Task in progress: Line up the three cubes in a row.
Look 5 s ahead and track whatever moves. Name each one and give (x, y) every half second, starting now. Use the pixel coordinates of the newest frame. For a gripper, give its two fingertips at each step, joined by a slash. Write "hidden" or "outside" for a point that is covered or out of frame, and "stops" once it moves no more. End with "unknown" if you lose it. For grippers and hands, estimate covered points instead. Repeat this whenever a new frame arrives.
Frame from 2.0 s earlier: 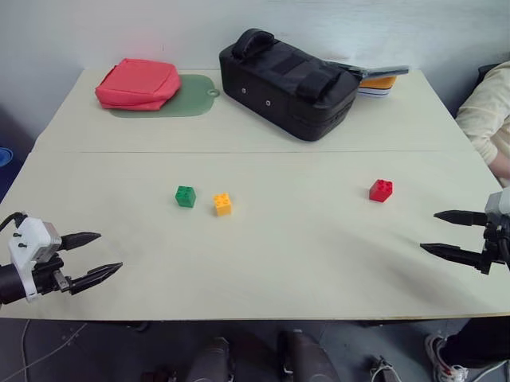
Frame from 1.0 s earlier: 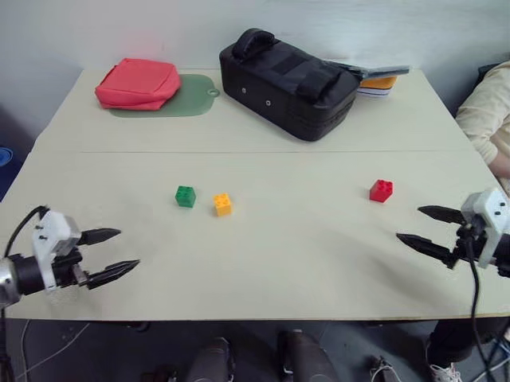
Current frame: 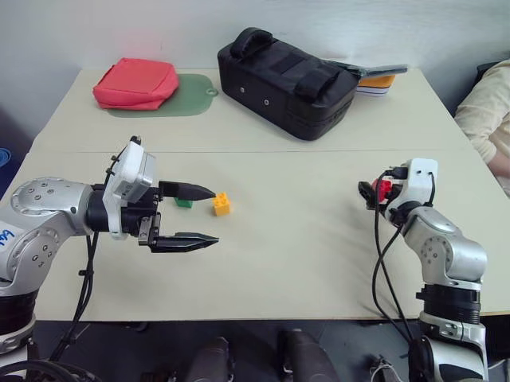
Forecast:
red toy brick: (381, 190) (381, 189) (351, 222) (327, 267) (319, 270) (319, 270) (319, 270) (321, 270) stops
green toy brick: (185, 197) (185, 197) (185, 197) (185, 197) (185, 197) (185, 197) (185, 196) (187, 195) (190, 194) (190, 194) (194, 192)
left gripper: (216, 195)/(219, 240) (213, 190)/(217, 235) (216, 212)/(213, 258) (216, 240)/(206, 289) (221, 236)/(212, 285) (206, 238)/(207, 281) (140, 253)/(167, 277) (160, 221)/(186, 238) (180, 189)/(206, 200) (186, 182)/(210, 190) (191, 183)/(208, 191)
right gripper: (392, 179)/(359, 183) (387, 181)/(371, 188) (348, 209)/(341, 231) (318, 256)/(321, 277) (310, 257)/(314, 282) (317, 234)/(321, 275) (338, 185)/(337, 225) (331, 188)/(328, 227) (324, 190)/(319, 230) (321, 192)/(316, 232) (320, 190)/(312, 232)

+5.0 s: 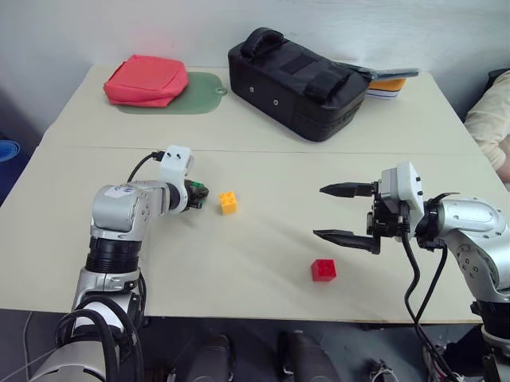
green toy brick: (194, 192) (195, 185) (249, 259) (256, 264) (261, 264) stops
yellow toy brick: (228, 202) (228, 202) (228, 202) (228, 202) (231, 202) (231, 202) (228, 202) (230, 202) (229, 202) (227, 207) (220, 217)
left gripper: (191, 183)/(208, 191) (196, 175)/(212, 192) (261, 253)/(258, 275) (266, 258)/(265, 278) (270, 255)/(270, 278) (270, 237)/(273, 269) (196, 226)/(202, 262) (162, 208)/(172, 243) (207, 185)/(215, 216) (229, 191)/(235, 215) (233, 210)/(233, 227)
right gripper: (320, 190)/(312, 232) (322, 210)/(322, 255) (328, 246)/(334, 294) (329, 244)/(335, 292) (328, 241)/(333, 288) (327, 240)/(330, 287) (329, 221)/(331, 267) (331, 208)/(332, 251) (333, 204)/(330, 246) (335, 200)/(330, 243) (335, 200)/(330, 243)

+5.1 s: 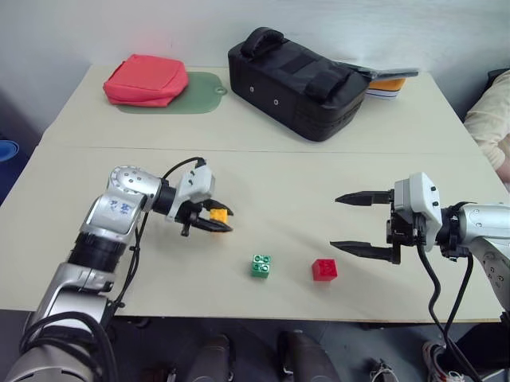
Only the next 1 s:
yellow toy brick: (218, 220) (213, 251) (205, 255)
left gripper: (233, 214)/(233, 229) (230, 245)/(225, 263) (222, 250)/(218, 267)
right gripper: (335, 200)/(330, 243) (333, 222)/(335, 267) (333, 220)/(335, 266)

